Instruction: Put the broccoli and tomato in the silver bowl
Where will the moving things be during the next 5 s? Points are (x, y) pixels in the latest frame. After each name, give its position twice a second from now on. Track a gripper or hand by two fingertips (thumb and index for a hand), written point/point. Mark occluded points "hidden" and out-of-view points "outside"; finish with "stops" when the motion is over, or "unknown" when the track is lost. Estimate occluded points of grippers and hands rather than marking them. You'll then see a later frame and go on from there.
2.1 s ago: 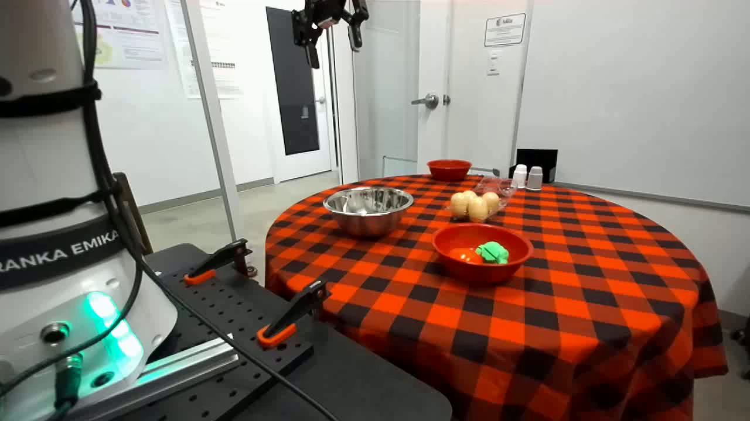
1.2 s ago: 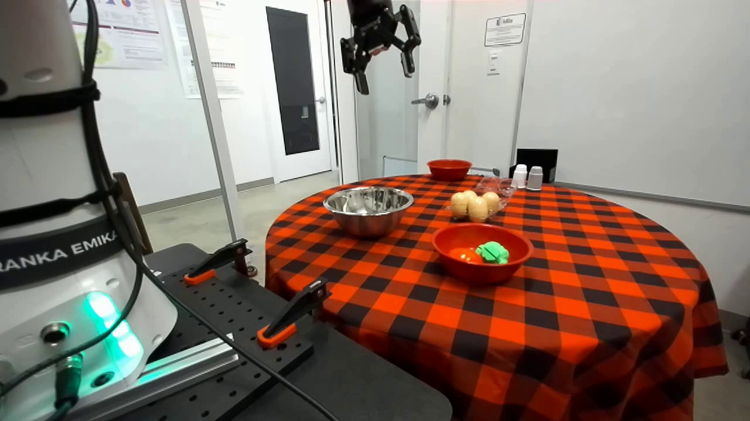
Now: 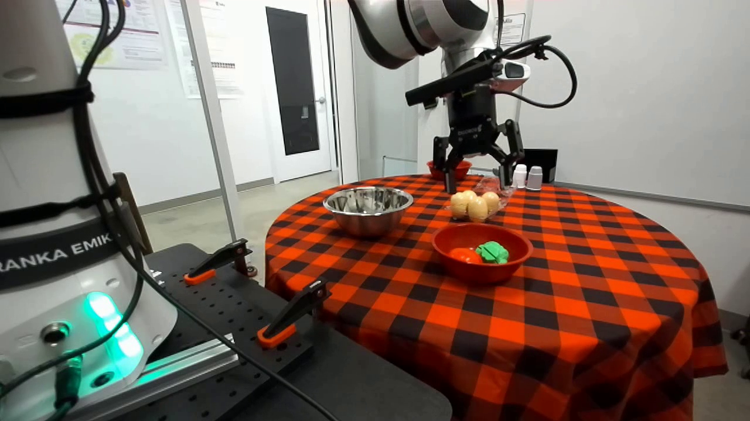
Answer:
green toy broccoli: (492, 254) (492, 254) (492, 254) (492, 254) (490, 255) (491, 231) (493, 207) (426, 156) (395, 159) (378, 185) (371, 197)
gripper: (505, 191)/(456, 196) (512, 212)/(464, 215) (510, 234)/(462, 236) (513, 248)/(467, 249) (510, 258)/(482, 259) (508, 256)/(482, 257) (514, 209)/(488, 212) (441, 156)/(418, 155) (409, 161)/(387, 159) (393, 185)/(374, 184) (375, 196)/(359, 195)

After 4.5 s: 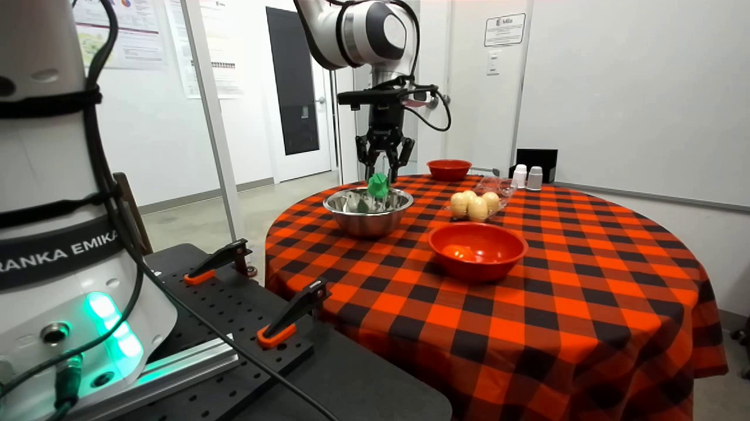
green toy broccoli: (377, 187) (371, 198) (364, 208) (360, 216) stops
human hand on the left: outside outside outside outside outside (152, 82)/(157, 90) (213, 80)/(217, 88) (274, 78)/(278, 85) outside outside outside
gripper: (391, 186)/(373, 184) (374, 197)/(359, 196) (371, 210)/(357, 210) (377, 210)/(356, 210) (399, 195)/(371, 197) (449, 179)/(412, 184) (487, 188)/(441, 193) (500, 224)/(448, 225) (487, 242)/(437, 239) (487, 247)/(438, 243) (495, 261)/(446, 255)

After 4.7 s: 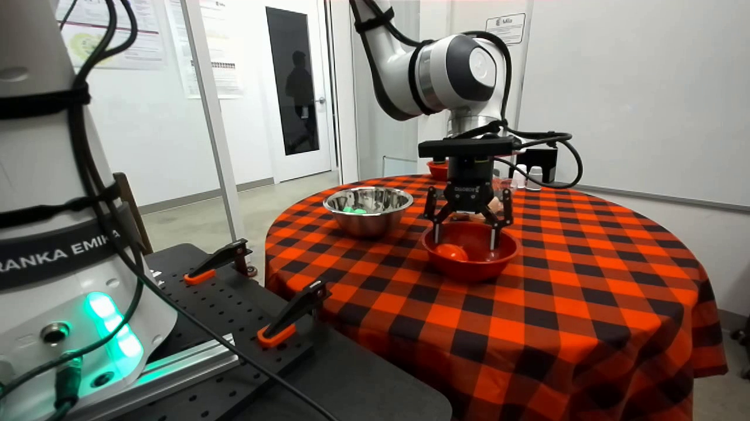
red tomato: (450, 256) (460, 254) (470, 251) (472, 227) (434, 170) (396, 166) (375, 183) (380, 205) hidden hidden hidden
gripper: (492, 251)/(442, 246) (491, 273)/(451, 266) (493, 273)/(459, 268) (495, 235)/(461, 232) (454, 176)/(423, 174) (414, 175)/(387, 173) (389, 191)/(365, 189) (396, 211)/(372, 210) (402, 221)/(374, 220) (406, 203)/(371, 203) (429, 170)/(394, 173)

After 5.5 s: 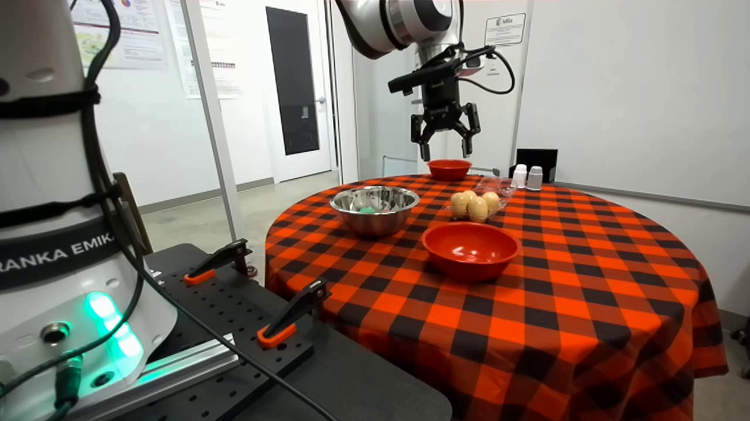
tan toy eggshell top: (459, 201) (459, 201) (459, 201) (459, 201) (459, 201) (460, 200) (462, 197) (464, 194) (466, 175) (456, 157) (427, 142)
white toy egg: hidden hidden hidden hidden hidden hidden hidden (465, 201) (466, 184) (456, 167) (426, 153)
gripper: (467, 158)/(430, 163) (477, 156)/(439, 161) (475, 172)/(435, 176) (472, 185)/(434, 190) (476, 190)/(440, 196) (475, 197)/(441, 202) (470, 204)/(453, 206) (473, 202)/(456, 205) (476, 178)/(459, 181) (470, 162)/(452, 164) (439, 149)/(420, 148)

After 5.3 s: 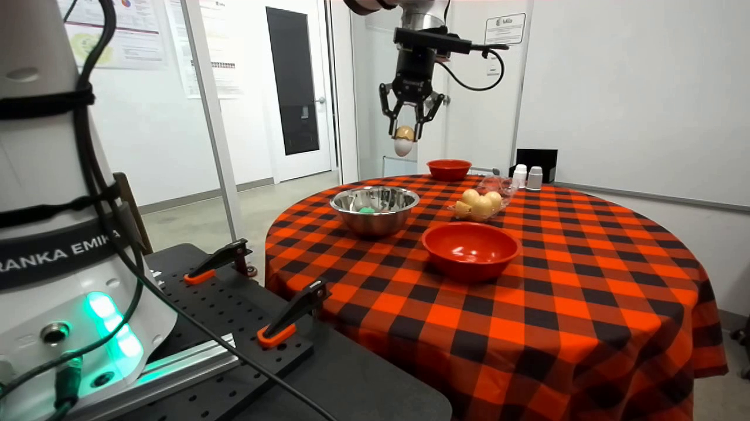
tan toy eggshell top: (404, 133) (377, 151) (378, 172) (387, 193) (388, 199) (392, 197) (406, 184) (420, 171) (446, 174) (466, 184) (474, 189)
white toy egg: (403, 145) (376, 162) (376, 182) (382, 203) (383, 208) (386, 208) (389, 208) stops
gripper: (415, 143)/(396, 140) (388, 160)/(368, 156) (389, 184)/(371, 178) (395, 202)/(379, 197) (396, 207)/(382, 201) (400, 206)/(386, 201) (405, 202)/(391, 197) (422, 179)/(407, 175) (457, 184)/(441, 181) (477, 190)/(461, 188) (486, 199)/(469, 198)

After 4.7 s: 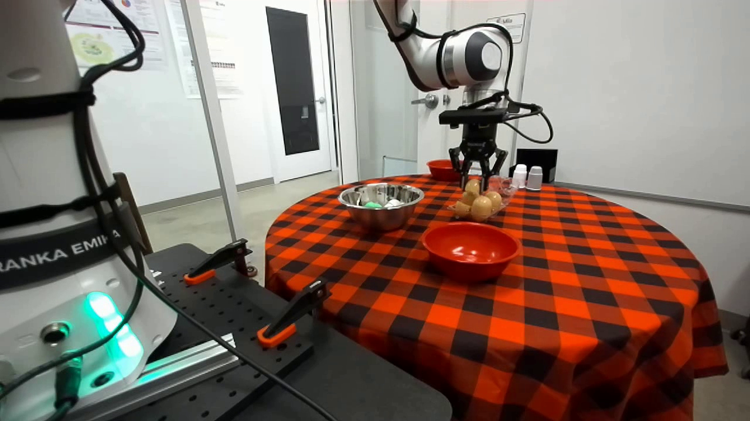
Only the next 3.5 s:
gripper: (482, 194)/(466, 192) (486, 199)/(470, 197) (486, 197)/(463, 195) (489, 191)/(456, 189) (490, 165)/(455, 163) (453, 131)/(418, 125) (425, 100)/(389, 92) (417, 75)/(374, 76)

